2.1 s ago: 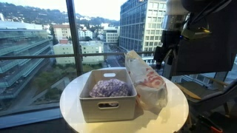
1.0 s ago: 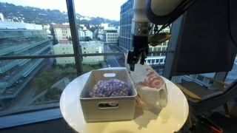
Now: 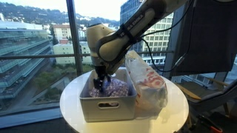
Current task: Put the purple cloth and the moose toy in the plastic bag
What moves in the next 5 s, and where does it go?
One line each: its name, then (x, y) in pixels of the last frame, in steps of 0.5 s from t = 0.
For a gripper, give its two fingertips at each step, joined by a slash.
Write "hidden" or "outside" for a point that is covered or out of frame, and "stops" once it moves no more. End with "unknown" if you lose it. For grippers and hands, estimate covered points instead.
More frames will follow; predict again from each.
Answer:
purple patterned cloth: (110, 90) (110, 91) (111, 91) (111, 83) (112, 70) (120, 46) (135, 29) (146, 29) (148, 36) (144, 49) (144, 58)
gripper: (109, 82)/(102, 91) (111, 88)/(105, 95) (109, 90)/(107, 92) (112, 82)/(112, 82) (113, 53)/(112, 54) (121, 16)/(120, 16) outside outside (147, 5)/(146, 5) (142, 22)/(141, 22) (147, 34)/(146, 34)

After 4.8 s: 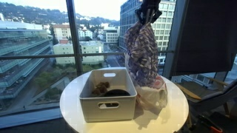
purple patterned cloth: (143, 56) (146, 61) (144, 69) (147, 73) (152, 70) (155, 67) (150, 73) (146, 78) (148, 82) (150, 85) (150, 88)
gripper: (145, 31)/(143, 31) (148, 39)/(147, 39) (145, 50)/(144, 50) (149, 56)/(148, 56) (156, 52)/(155, 52) (161, 49)/(160, 49) (155, 57)/(154, 57) (146, 66)/(145, 66) (149, 73)/(148, 73) (153, 78)/(152, 78) (147, 78)/(146, 79)

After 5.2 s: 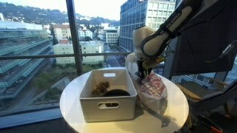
gripper: (146, 81)/(145, 81) (144, 87)/(143, 87) (146, 79)/(140, 83) (146, 60)/(135, 65) (124, 48)/(112, 53) (112, 48)/(102, 52) (111, 53)/(100, 57) (106, 71)/(96, 75) (108, 82)/(99, 87) (108, 86)/(99, 91) (106, 90)/(99, 94)

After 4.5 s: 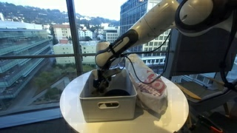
brown moose toy: (100, 89) (100, 90) (100, 90) (101, 84) (109, 72) (123, 64) (140, 76) (147, 85) (145, 86) (145, 83) (147, 81)
gripper: (108, 87)/(99, 91) (106, 90)/(99, 94) (104, 91)/(102, 92) (103, 82)/(102, 82) (109, 65)/(107, 65) (125, 59)/(123, 59) (141, 74)/(139, 73) (147, 85)/(146, 84) (146, 86)/(145, 86) (143, 81)/(142, 80) (148, 78)/(147, 78)

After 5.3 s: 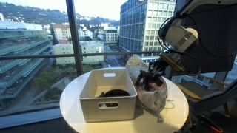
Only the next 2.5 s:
brown moose toy: (149, 80) (147, 81) (146, 81) (144, 85) stops
gripper: (149, 78)/(148, 78) (150, 76)/(149, 75) (147, 81)/(143, 78) (160, 86)/(149, 83) (158, 85)/(147, 84) (157, 89)/(146, 90)

